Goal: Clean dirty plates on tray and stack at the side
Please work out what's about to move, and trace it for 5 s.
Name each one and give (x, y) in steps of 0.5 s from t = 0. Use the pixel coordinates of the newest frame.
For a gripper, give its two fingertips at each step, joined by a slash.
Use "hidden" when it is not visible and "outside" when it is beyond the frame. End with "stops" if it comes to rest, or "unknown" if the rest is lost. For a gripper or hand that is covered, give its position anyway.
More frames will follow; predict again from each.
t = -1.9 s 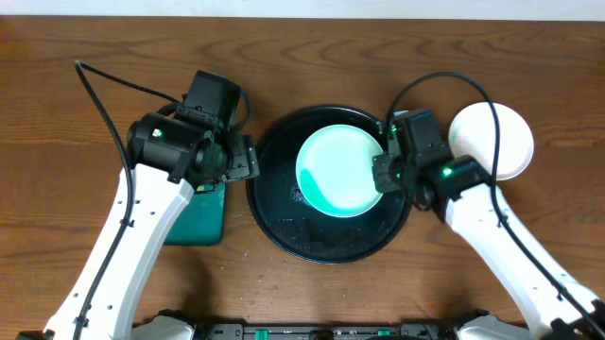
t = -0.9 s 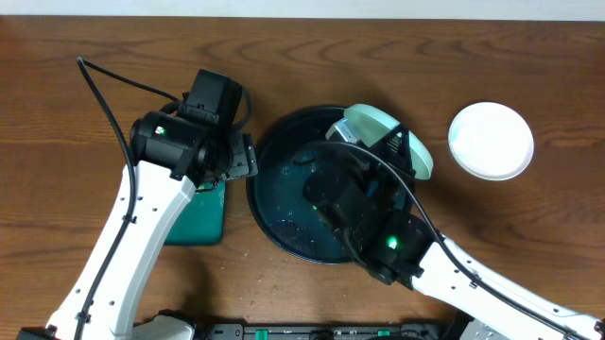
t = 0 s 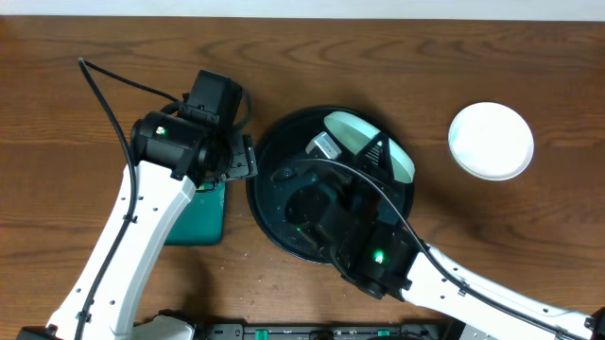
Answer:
mint green plate: (370, 149) (364, 161) (360, 168) (359, 170) (415, 153) (493, 144) (496, 145) (493, 143) stops
robot's left gripper: (204, 170)/(247, 161) (204, 170)/(247, 162) (203, 170)/(247, 162) (203, 171)/(246, 163) (203, 171)/(246, 163) (204, 169)/(247, 161) (206, 167)/(248, 159) (195, 164)/(237, 155) (162, 166)/(209, 151) (107, 218)/(155, 201) (107, 223)/(155, 205)
robot's right gripper: (383, 136)/(383, 136) (384, 144)/(384, 144) (393, 141)/(393, 141) (379, 157)/(379, 157) (463, 152)/(463, 152) (534, 189)/(534, 189) (517, 147)/(530, 175) (453, 141)/(481, 168) (450, 129)/(494, 146) (452, 137)/(497, 154) (452, 137)/(497, 154)

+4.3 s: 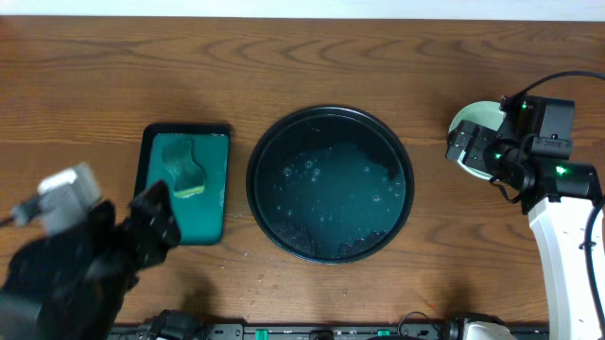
robot's left gripper: (118, 201)/(166, 183) (106, 220)/(154, 203) (107, 224)/(155, 206) (98, 225)/(148, 207) (48, 148)/(123, 147) (103, 165)/(162, 167) (114, 181)/(159, 176) (144, 190)/(181, 183) (158, 196)/(194, 189) stops

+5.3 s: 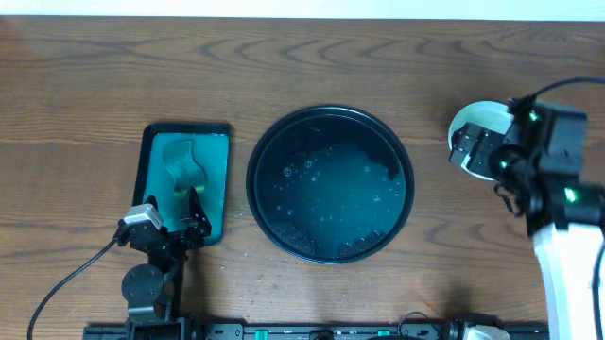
robot's right gripper: (456, 135)/(504, 152) (464, 196)/(520, 198) (432, 208)/(479, 208) (413, 204)/(463, 189) (418, 202)/(470, 188) stops

